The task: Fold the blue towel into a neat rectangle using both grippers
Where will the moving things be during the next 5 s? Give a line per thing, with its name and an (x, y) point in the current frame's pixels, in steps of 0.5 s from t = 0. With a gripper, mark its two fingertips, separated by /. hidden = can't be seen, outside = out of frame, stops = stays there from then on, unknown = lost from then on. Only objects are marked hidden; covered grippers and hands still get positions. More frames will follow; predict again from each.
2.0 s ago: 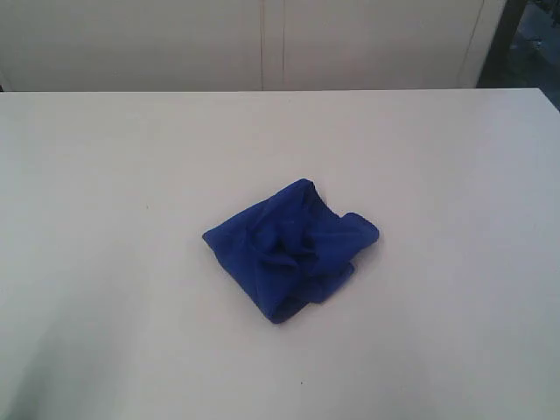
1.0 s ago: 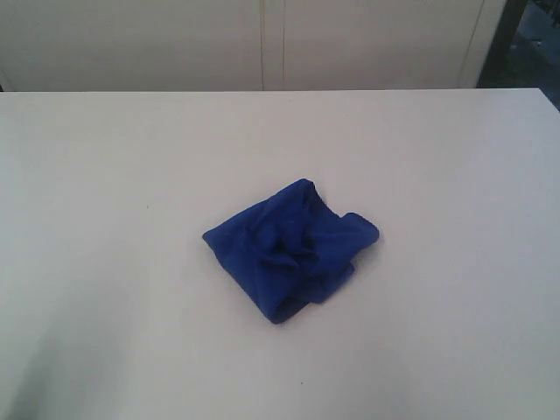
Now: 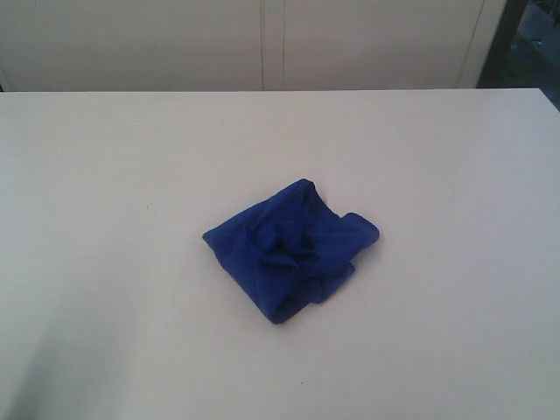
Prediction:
robot's right gripper: outside outside outside (329, 211)/(333, 210) (286, 218)/(311, 213) (274, 228)/(298, 225) (284, 219)/(285, 219) (332, 196)/(333, 196) (346, 234)/(347, 233) (348, 249)/(349, 248) (348, 246)/(349, 245)

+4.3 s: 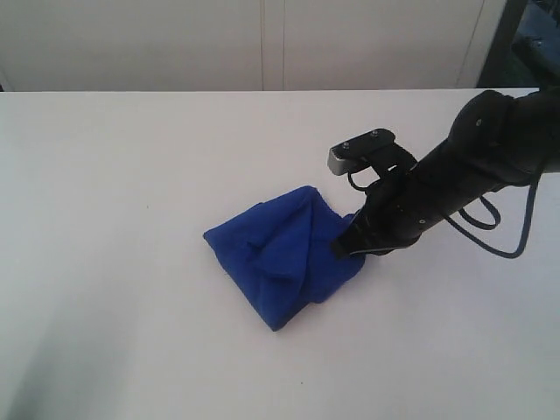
blue towel: (288, 251) (288, 251) (288, 251) (288, 251) (288, 251) (288, 251) (288, 251) (288, 251) (288, 251) (288, 251) (298, 245)
robot's left gripper: outside outside outside outside (144, 256)/(146, 256) (238, 231)/(245, 231) (231, 241)/(264, 237) (243, 262)/(276, 260) (254, 250)/(271, 249) (260, 250)/(263, 250) (248, 236)/(251, 237)
robot's right gripper: (349, 249)/(350, 249) (348, 246)/(349, 246) (348, 245)/(349, 244) (348, 242)/(349, 242) (348, 244)/(348, 244) (348, 253)/(349, 253) (348, 262)/(349, 262) (348, 262)/(349, 262) (348, 261)/(349, 261) (349, 257)/(349, 257) (356, 205)/(357, 204)

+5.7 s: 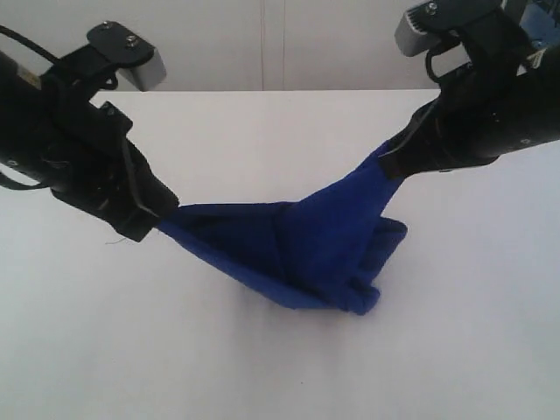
blue towel: (303, 243) (252, 275) (268, 324) (280, 356) (279, 322) (278, 287) (279, 274) (280, 263) (280, 248) (278, 247) (273, 247)
robot's left gripper: (168, 205)/(171, 207) (39, 172)/(43, 175) outside outside (50, 148)/(54, 149) (76, 164)/(79, 165) (81, 168)/(85, 169) (86, 164)/(89, 165) (95, 166)/(98, 167) (96, 167)/(99, 167) (76, 159)/(114, 167)
robot's right gripper: (393, 150)/(394, 149) (486, 165)/(487, 165) outside outside (508, 145)/(509, 145) (506, 146)/(507, 146) (489, 155)/(489, 155) (482, 155)/(482, 155) (483, 157)/(484, 157) (477, 157)/(478, 157) (487, 157)/(518, 148)

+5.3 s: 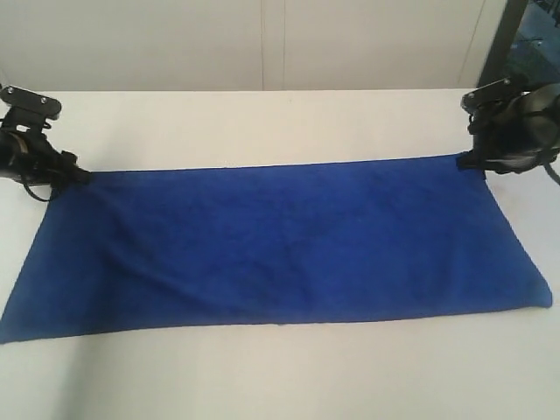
robot's left gripper: (43, 164)/(84, 171) (0, 148)/(36, 152) (43, 206)/(46, 205) (48, 276)/(51, 276) (50, 291)/(54, 291) (41, 300)/(44, 301) (34, 268)/(37, 268) (9, 215)/(12, 215) (55, 181)/(58, 181) (75, 179)/(77, 178) (82, 167)/(85, 167)
robot's right gripper: (512, 161)/(538, 155) (517, 154)/(517, 154) (499, 198)/(499, 198) (478, 195)/(479, 195) (477, 203)/(477, 203) (478, 205)/(478, 205) (489, 196)/(490, 196) (474, 165)/(474, 165) (459, 163)/(459, 163) (449, 168)/(449, 168) (464, 167)/(464, 167)

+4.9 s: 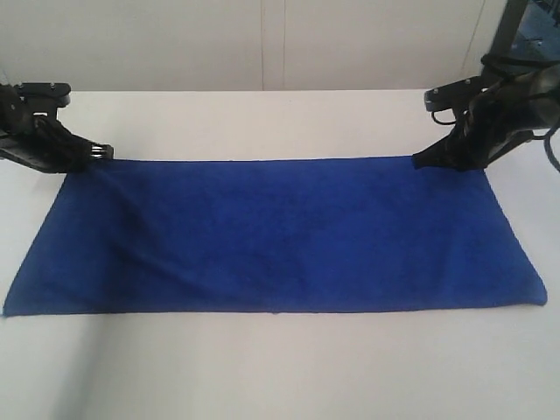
robot's left gripper: (82, 168)/(84, 168) (82, 167)/(85, 167) (75, 165)/(77, 164) (25, 171)/(29, 171) outside outside outside stops
robot's right gripper: (458, 167)/(458, 167) (466, 166)/(466, 166) (490, 135)/(490, 135) (545, 163)/(545, 163) outside outside outside (512, 191)/(512, 191) (499, 196)/(512, 196) (480, 211)/(512, 212) (479, 215)/(510, 214)

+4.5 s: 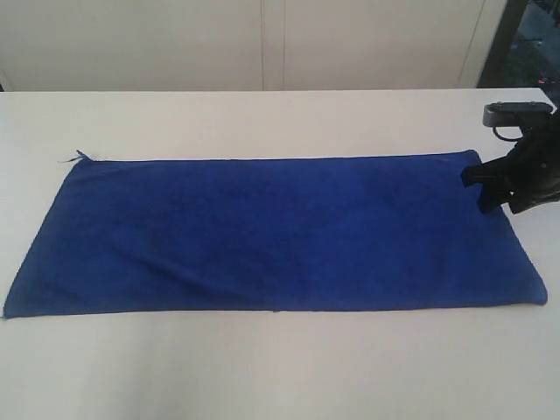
blue towel: (276, 236) (276, 237) (276, 237) (310, 230) (352, 221) (324, 217) (279, 223) (260, 227) (248, 231) stops
robot's right gripper: (480, 211)/(512, 212) (479, 215)/(510, 214) (490, 219)/(500, 218) outside outside (467, 65)/(469, 64) (298, 57)/(300, 57) (194, 169)/(196, 168) (166, 119)/(167, 119) (158, 207)/(159, 207) (149, 206)/(162, 202)

